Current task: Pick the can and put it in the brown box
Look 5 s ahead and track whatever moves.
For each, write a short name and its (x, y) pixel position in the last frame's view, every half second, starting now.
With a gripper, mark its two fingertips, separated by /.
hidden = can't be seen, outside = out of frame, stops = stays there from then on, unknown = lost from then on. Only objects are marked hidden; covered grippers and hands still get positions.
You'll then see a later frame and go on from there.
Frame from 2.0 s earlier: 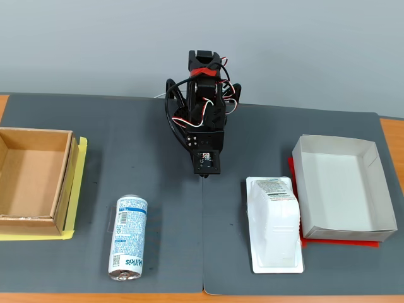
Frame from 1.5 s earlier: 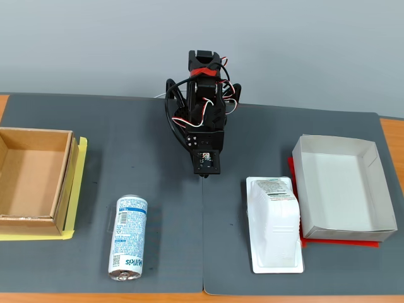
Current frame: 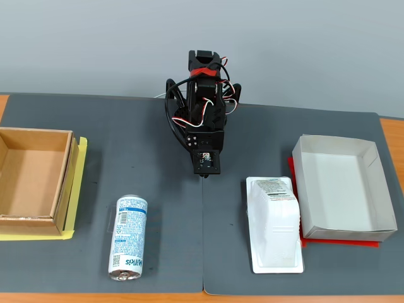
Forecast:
gripper: (203, 178)/(203, 178) (203, 178)/(203, 178) (209, 178)/(209, 178) (203, 179)/(203, 179) (168, 194)/(168, 194) (145, 220)/(119, 215) (148, 224)/(104, 218) (146, 235)/(105, 228) (148, 241)/(108, 234) (142, 247)/(103, 239) (142, 248)/(115, 243)

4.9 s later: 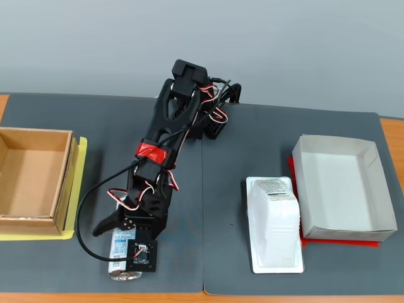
white and blue Milkis can: (128, 237) (130, 237) (99, 206) (69, 175) (38, 145) (20, 149) (5, 149) (35, 174) (41, 181) stops
gripper: (142, 247)/(107, 241) (139, 248)/(124, 245) (136, 249)/(120, 245) (97, 211)/(80, 204) (45, 154)/(29, 144) (18, 158)/(2, 149) (8, 157)/outside (12, 155)/outside (91, 153)/(90, 152) (172, 157)/(172, 157) (199, 187)/(199, 187)

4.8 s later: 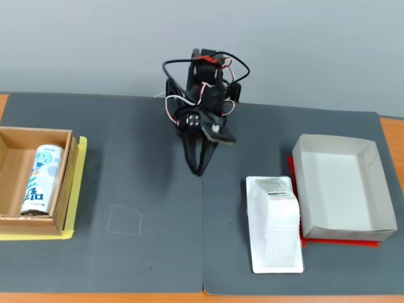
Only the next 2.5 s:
gripper: (197, 176)/(197, 176) (201, 191)/(201, 191) (207, 178)/(206, 178) stops

